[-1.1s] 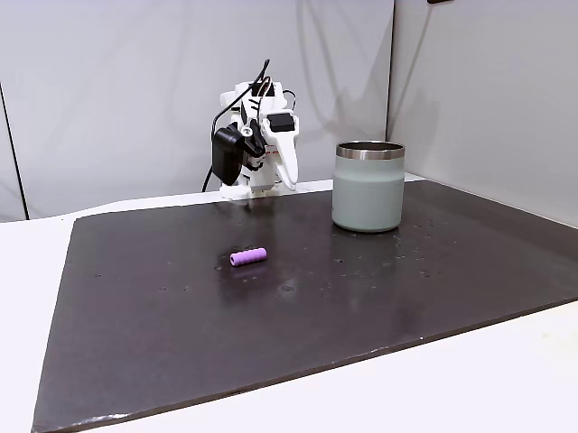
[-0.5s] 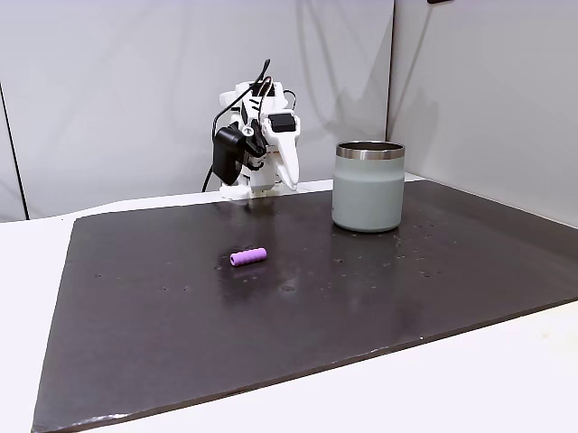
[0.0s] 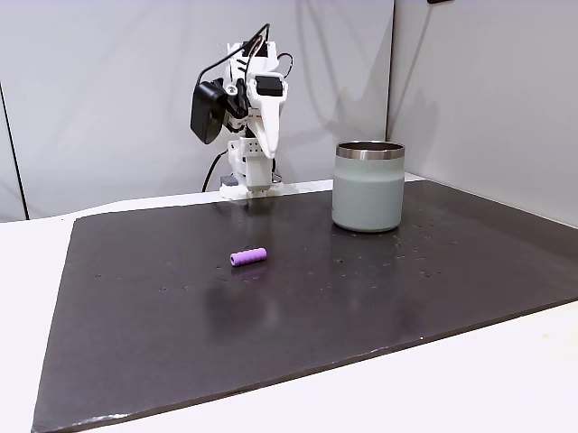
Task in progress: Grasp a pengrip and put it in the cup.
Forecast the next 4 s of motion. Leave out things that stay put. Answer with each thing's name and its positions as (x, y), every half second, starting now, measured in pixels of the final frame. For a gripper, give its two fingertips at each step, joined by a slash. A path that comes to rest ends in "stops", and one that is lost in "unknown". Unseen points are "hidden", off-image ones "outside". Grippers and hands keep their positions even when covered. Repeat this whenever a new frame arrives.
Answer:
purple pen grip: (248, 257) (248, 257) (248, 256) (248, 256) (247, 231) (288, 146) hidden hidden hidden
white robot gripper: (273, 152)/(271, 159) (255, 166)/(252, 171) (252, 206)/(250, 206) (250, 246)/(247, 240) (248, 238)/(247, 231) (290, 149)/(287, 147) (338, 107)/(328, 109) (373, 112)/(353, 115) (395, 115)/(368, 119)

